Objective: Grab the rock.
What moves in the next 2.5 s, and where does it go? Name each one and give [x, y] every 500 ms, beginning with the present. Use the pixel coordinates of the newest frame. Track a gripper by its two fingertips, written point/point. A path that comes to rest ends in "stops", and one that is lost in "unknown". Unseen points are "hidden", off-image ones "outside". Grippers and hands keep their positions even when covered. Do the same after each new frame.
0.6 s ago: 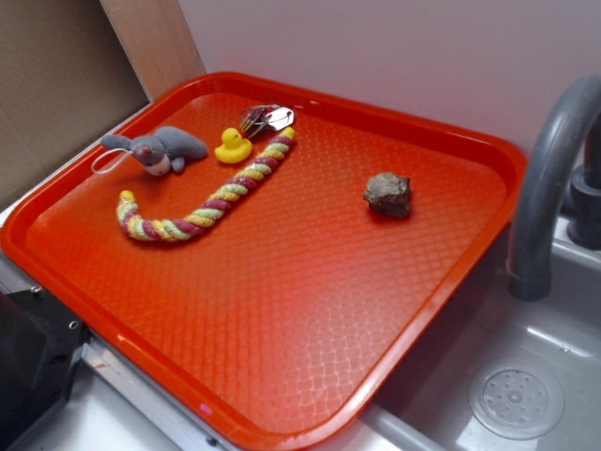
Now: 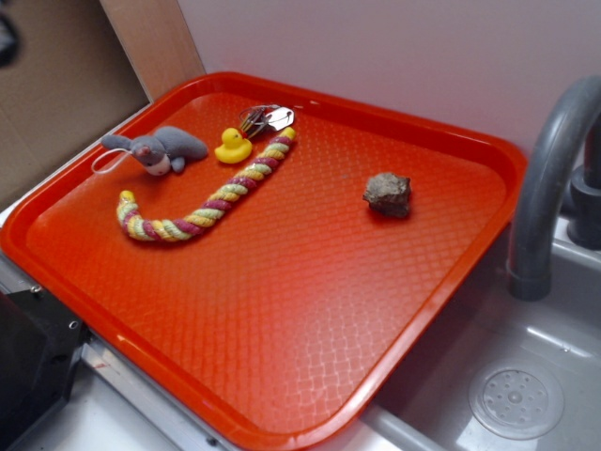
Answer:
robot's right gripper: outside/[12, 45] [168, 32]/[208, 67] [314, 79]/[358, 119] [368, 146]/[408, 193] [377, 171]/[412, 218] [377, 177]/[403, 211]

